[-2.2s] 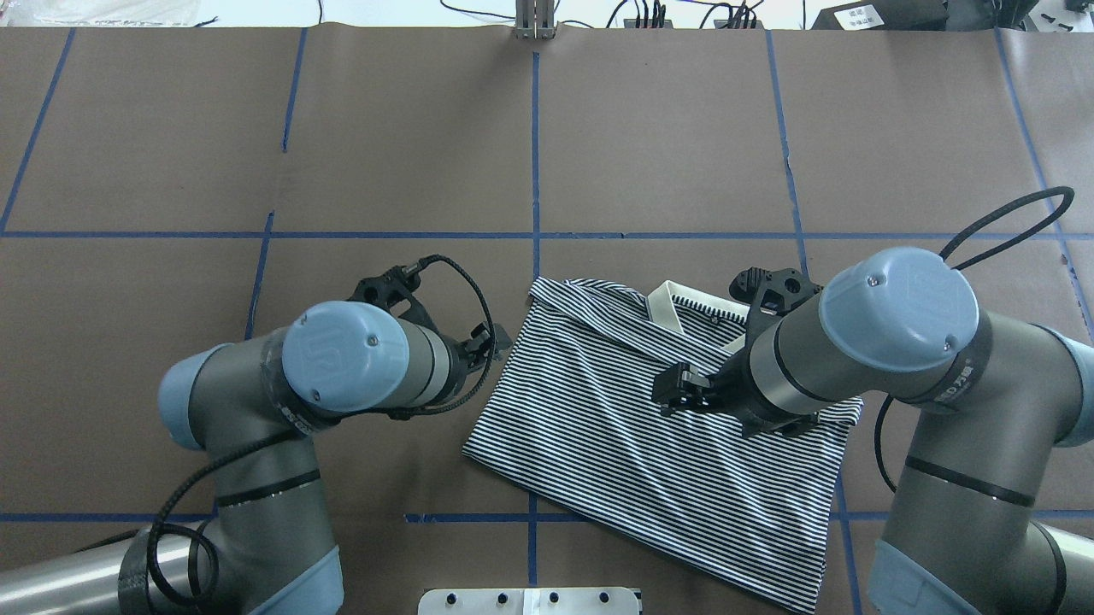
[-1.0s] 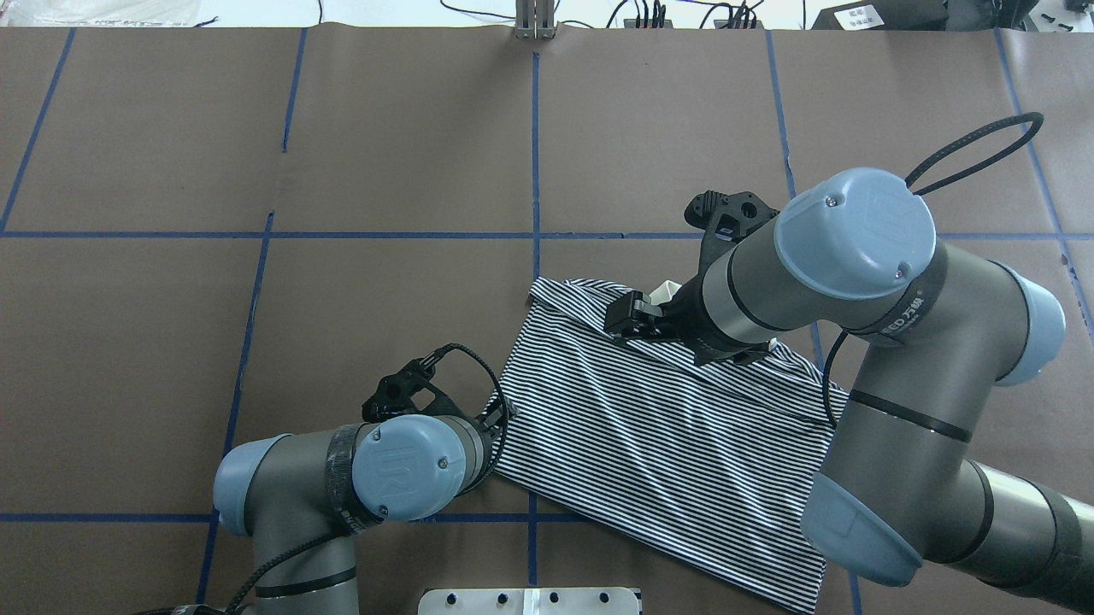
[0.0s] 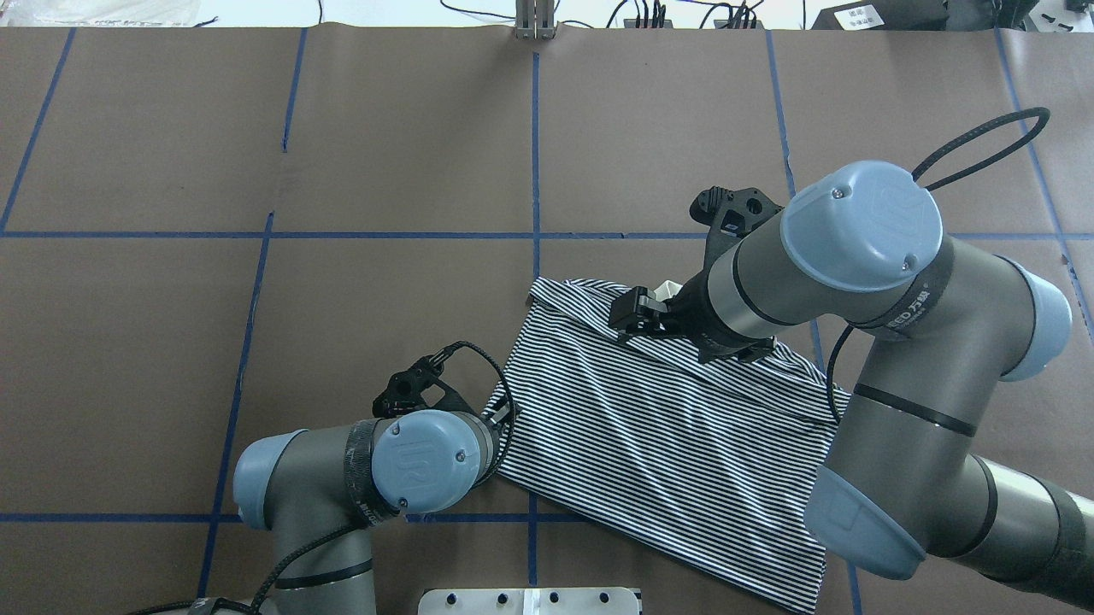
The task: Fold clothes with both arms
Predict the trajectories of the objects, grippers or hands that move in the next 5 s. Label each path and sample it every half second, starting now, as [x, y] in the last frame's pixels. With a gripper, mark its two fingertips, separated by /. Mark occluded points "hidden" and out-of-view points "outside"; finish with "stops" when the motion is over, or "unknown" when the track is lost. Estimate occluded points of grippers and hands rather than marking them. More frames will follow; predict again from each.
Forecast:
striped shirt: [670, 430] [670, 430] [651, 414] [600, 373] [540, 325] [497, 290] stops
robot's left gripper: [465, 455]/[502, 421] [485, 436]/[487, 434] [466, 377]/[467, 376] [409, 266]/[410, 264] [412, 154]/[414, 153] [413, 129]/[429, 122] [380, 120]/[433, 103] [335, 157]/[397, 142] [294, 183]/[360, 171] [281, 188]/[348, 178] [280, 189]/[347, 178]
robot's right gripper: [623, 336]/[696, 354] [624, 333]/[697, 351] [627, 331]/[700, 350] [632, 322]/[705, 342] [641, 321]/[713, 341] [642, 322]/[714, 342] [630, 320]/[703, 335] [601, 346]/[672, 347] [546, 369]/[614, 365] [520, 391]/[579, 358] [528, 420]/[571, 381]

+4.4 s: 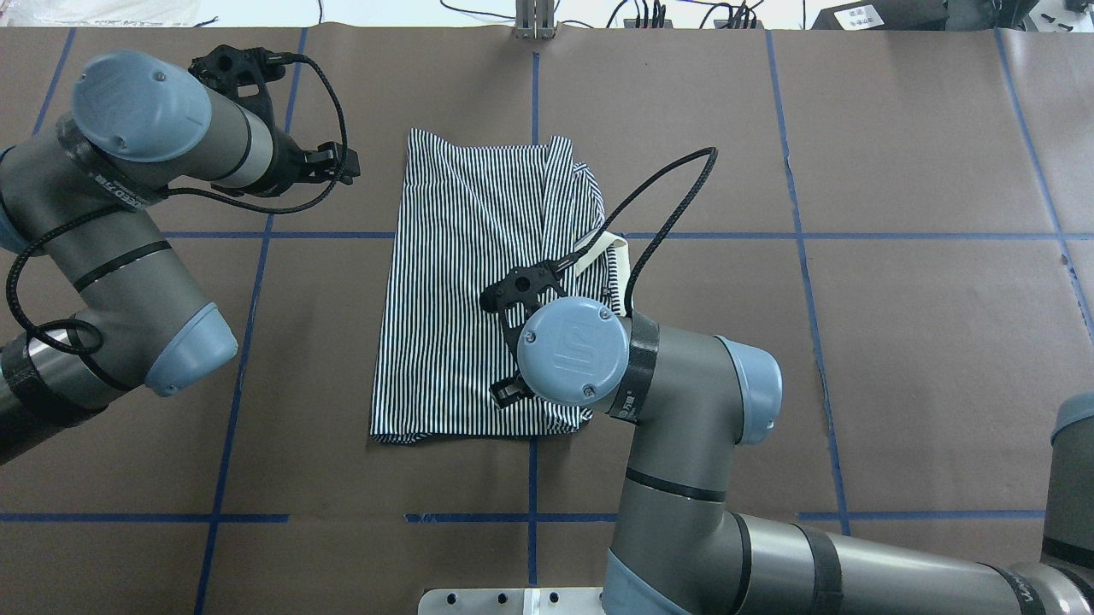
robot's right gripper: [520, 386]/[581, 357] [526, 417]/[570, 377] [544, 432]/[572, 404] [544, 431]/[568, 405] [539, 424]/[562, 400] [539, 427]/[560, 404] [547, 417]/[551, 413] [559, 393]/[559, 392] [585, 381]/[587, 380] [626, 402]/[628, 402] [637, 447]/[638, 447]

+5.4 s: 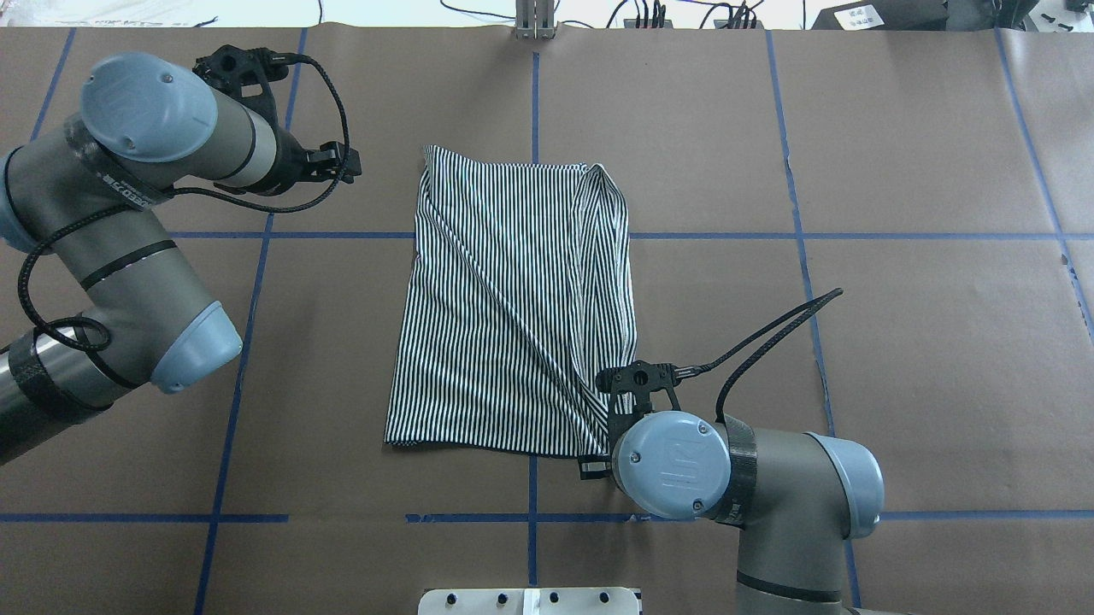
robot's left gripper: [282, 186]/[348, 177] [283, 185]/[349, 175] [283, 184]/[349, 174] [283, 184]/[349, 174] [282, 184]/[348, 174] [282, 184]/[348, 174] [282, 184]/[348, 174] [285, 182]/[351, 172] [286, 181]/[352, 171] [285, 178]/[351, 168] [309, 218]/[373, 200]
robot's right gripper: [621, 461]/[637, 459] [589, 396]/[654, 390] [557, 363]/[620, 354] [569, 371]/[600, 366] [574, 377]/[600, 373] [584, 377]/[593, 375] [590, 375]/[590, 375] [634, 380]/[634, 380] [641, 376]/[669, 372] [606, 308]/[670, 301] [579, 274]/[645, 273]

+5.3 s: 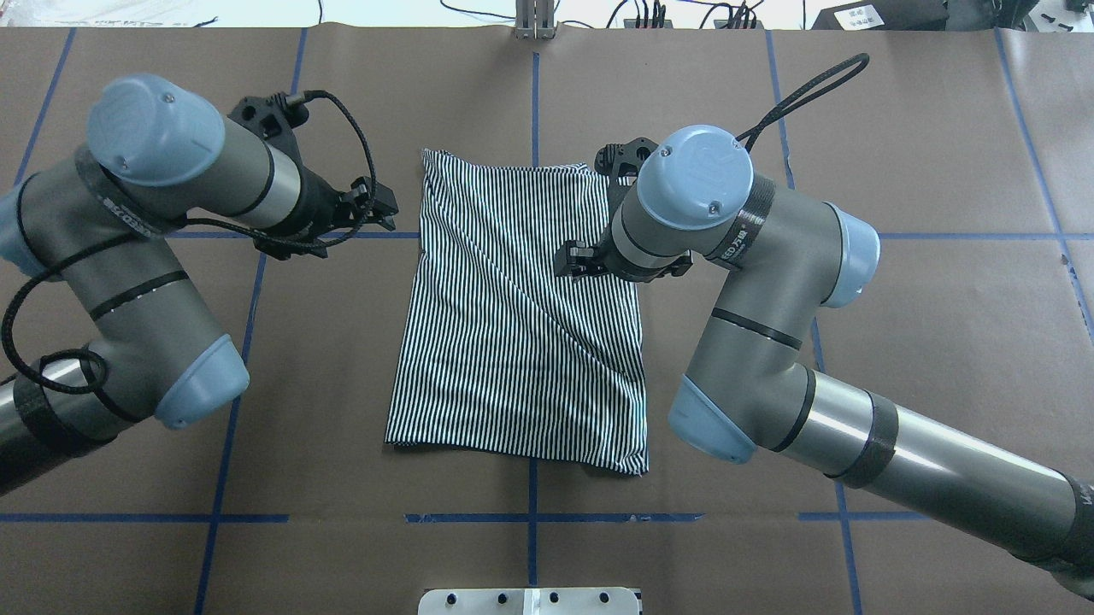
striped shirt: [521, 316] [521, 316] [521, 316] [521, 316] [521, 316] [521, 316] [521, 317] [522, 319] [522, 336] stops
robot's left gripper: [352, 288]/[412, 258] [386, 374]/[441, 336] [380, 413]/[434, 375] [382, 440]/[435, 401] [379, 441]/[429, 404] [382, 440]/[427, 407] [405, 428]/[416, 420] [409, 429]/[411, 428] [415, 456]/[417, 455] stops
robot's right gripper: [571, 278]/[638, 280] [564, 279]/[631, 284] [561, 278]/[628, 284] [561, 278]/[628, 284] [559, 278]/[626, 285] [560, 280]/[627, 287] [562, 281]/[629, 288] [559, 292]/[624, 303] [545, 343]/[606, 367] [550, 378]/[604, 418] [562, 425]/[614, 471]

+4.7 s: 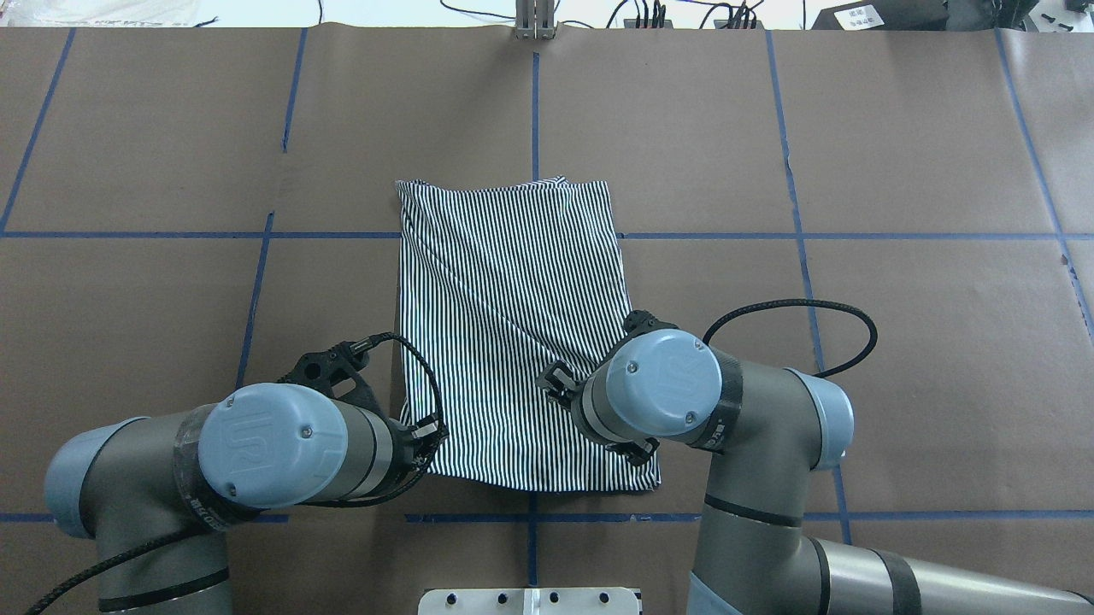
striped shirt: [521, 340] [521, 340] [521, 340] [521, 340] [521, 340] [521, 342] [521, 348] [520, 351] [517, 363] [510, 383] [504, 389]
robot's left gripper: [415, 458]/[417, 457] [415, 458]/[417, 457] [418, 460]/[420, 459] [418, 460]/[420, 458] [418, 459]/[420, 458] [418, 459]/[420, 458] [418, 459]/[420, 458] [419, 459]/[421, 458] [420, 475]/[423, 474] [425, 539]/[427, 538] [411, 457]/[413, 455]
robot's right gripper: [556, 397]/[609, 440] [562, 438]/[613, 486] [568, 440]/[617, 488] [574, 435]/[623, 483] [579, 435]/[627, 482] [589, 444]/[624, 478] [602, 462]/[605, 466] [595, 460]/[599, 463] [585, 471]/[589, 474] [571, 511]/[576, 514] [577, 425]/[581, 428]

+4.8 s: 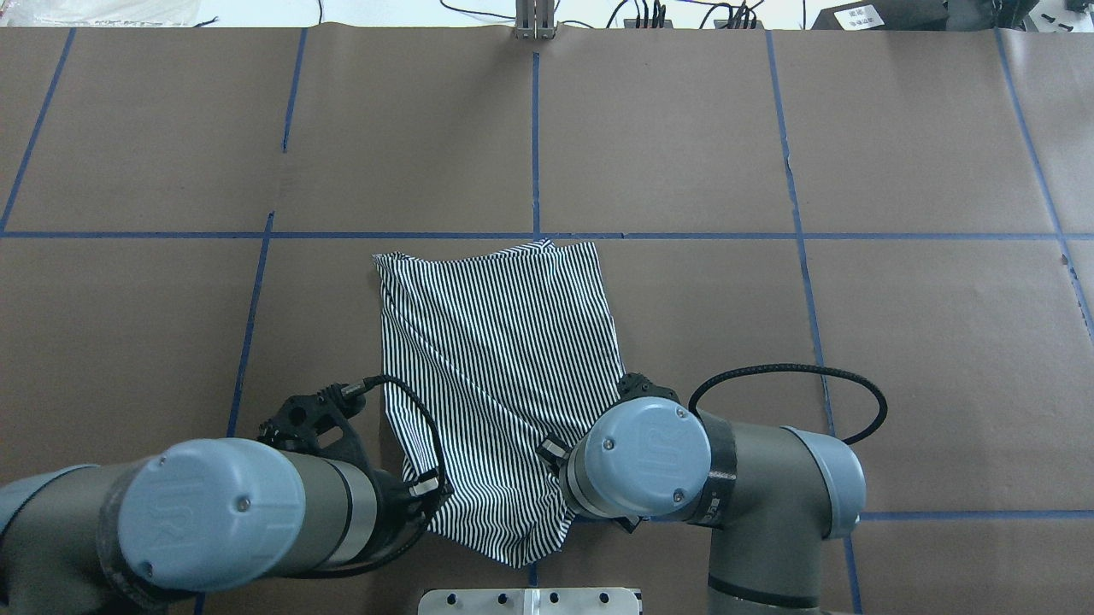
striped shirt: [506, 396] [501, 371] [496, 345] [491, 319] [493, 311] [495, 304] stops
robot's left gripper: [419, 497]/[421, 495] [407, 373]/[409, 371] [412, 311]/[414, 309] [405, 253]/[408, 250] [359, 185]/[392, 155] [353, 188]/[400, 149] [334, 179]/[382, 138] [311, 169]/[361, 128] [311, 168]/[361, 127] [306, 161]/[356, 120] [204, 123]/[262, 92]
robot's right gripper: [575, 463]/[579, 466] [561, 335]/[566, 338] [534, 272]/[538, 274] [538, 231]/[542, 233] [529, 156]/[571, 177] [537, 147]/[592, 169] [516, 209]/[574, 227] [533, 239]/[590, 250] [584, 211]/[642, 213] [654, 135]/[715, 129] [789, 98]/[855, 89]

